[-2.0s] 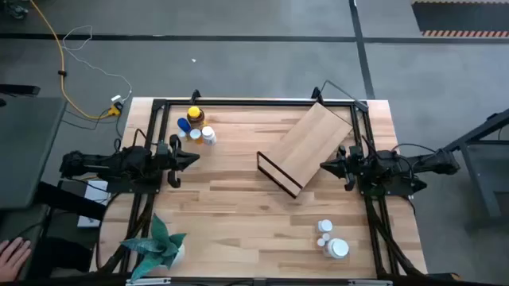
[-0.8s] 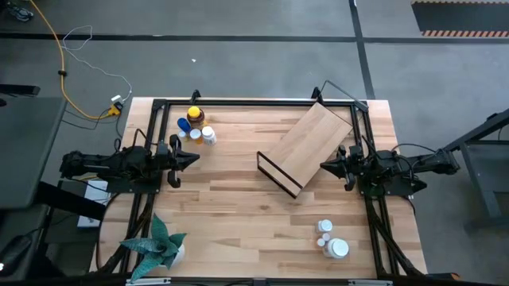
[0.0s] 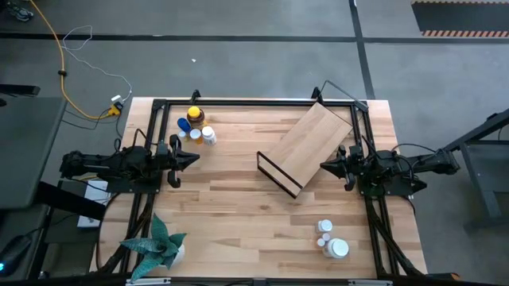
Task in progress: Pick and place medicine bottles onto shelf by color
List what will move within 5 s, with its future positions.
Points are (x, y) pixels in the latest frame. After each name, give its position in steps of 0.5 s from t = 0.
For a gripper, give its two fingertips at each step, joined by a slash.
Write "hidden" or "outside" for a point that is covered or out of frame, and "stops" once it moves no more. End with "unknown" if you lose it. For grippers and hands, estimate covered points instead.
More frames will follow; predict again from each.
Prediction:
robot's right gripper: (320, 165)/(320, 165) (320, 165)/(320, 165) (320, 165)/(320, 165) (320, 165)/(320, 165) (320, 165)/(320, 165) (320, 165)/(320, 165) (320, 165)/(320, 165) (320, 163)/(320, 163) (336, 154)/(336, 154) (323, 156)/(322, 149) (325, 198)/(329, 191)

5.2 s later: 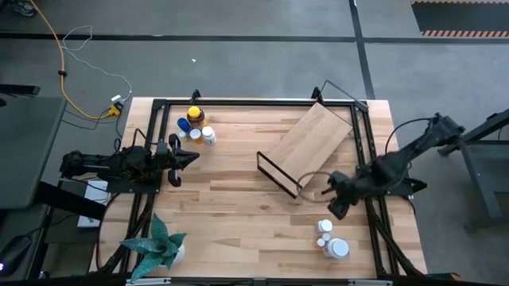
robot's right gripper: (330, 211)/(336, 204) (328, 218)/(335, 212) (327, 218)/(334, 212) (325, 220)/(334, 212) (322, 225)/(331, 216) (322, 224)/(332, 216) (322, 229)/(333, 220) (321, 228)/(331, 219) (324, 228)/(330, 221) (324, 227)/(329, 220) (306, 217)/(309, 208)

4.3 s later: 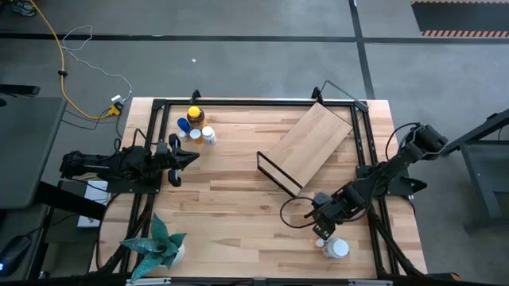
white bottle with light blue label: hidden hidden (285, 215) (257, 181) (262, 164) (266, 156) (266, 159) (266, 158) (266, 156) (270, 145) (315, 96)
robot's left gripper: (200, 155)/(200, 156) (200, 155)/(200, 156) (199, 153)/(199, 154) (194, 153)/(194, 153) (204, 154)/(205, 159) (228, 167)/(228, 179) (230, 162)/(230, 173) stops
robot's right gripper: (325, 228)/(330, 222) (317, 223)/(320, 215) (286, 217)/(286, 208) (263, 186)/(263, 175) (267, 169)/(268, 158) (273, 161)/(273, 151) (273, 165)/(272, 155) (272, 166)/(272, 155) (274, 165)/(272, 156) (277, 153)/(275, 146) (314, 102)/(321, 95)

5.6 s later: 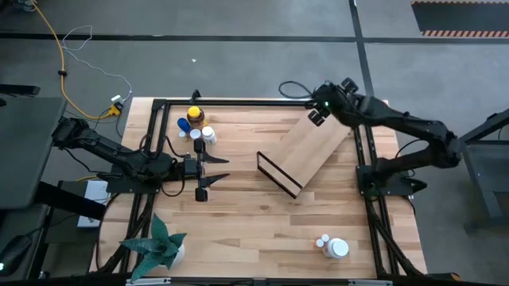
robot's right gripper: (320, 99)/(327, 93) (320, 110)/(327, 105) (319, 110)/(326, 107) (316, 111)/(323, 107) (316, 111)/(323, 107) (316, 111)/(323, 107) (316, 112)/(324, 108) (315, 110)/(323, 107) (314, 113)/(321, 110) stops

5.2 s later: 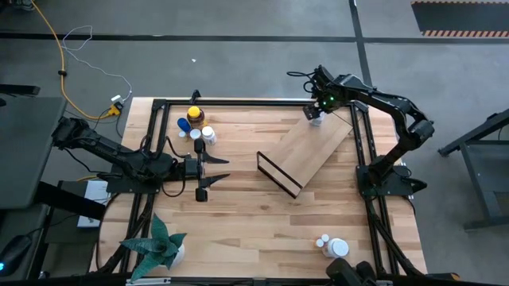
robot's left gripper: (230, 163)/(230, 174) (230, 162)/(230, 173) (220, 157)/(221, 168) (220, 154)/(221, 165) (221, 154)/(221, 165) (222, 155)/(223, 166) (224, 135)/(231, 149) (206, 120)/(217, 129) (205, 124)/(217, 132) (204, 128)/(216, 136) (207, 131)/(218, 140)
robot's right gripper: (313, 115)/(324, 111) (314, 109)/(326, 102) (300, 136)/(305, 124) (298, 160)/(297, 143) (298, 169)/(296, 151) stops

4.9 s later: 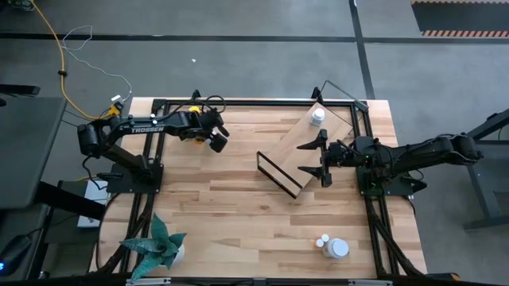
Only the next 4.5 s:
white bottle with dark blue label: (209, 136) (209, 136) (209, 136) hidden hidden hidden (304, 122) (307, 124) (308, 129) (310, 129)
robot's left gripper: (207, 131)/(218, 139) (208, 133)/(217, 140) (210, 132)/(217, 138) (223, 116)/(230, 122) (252, 106)/(258, 114) (289, 111)/(292, 120) (300, 115)/(303, 124) (304, 118)/(306, 128) stops
robot's right gripper: (297, 167)/(296, 149) (297, 167)/(296, 149) (297, 167)/(296, 149) (297, 167)/(296, 148) (299, 161)/(299, 143) (303, 159)/(302, 139) stops

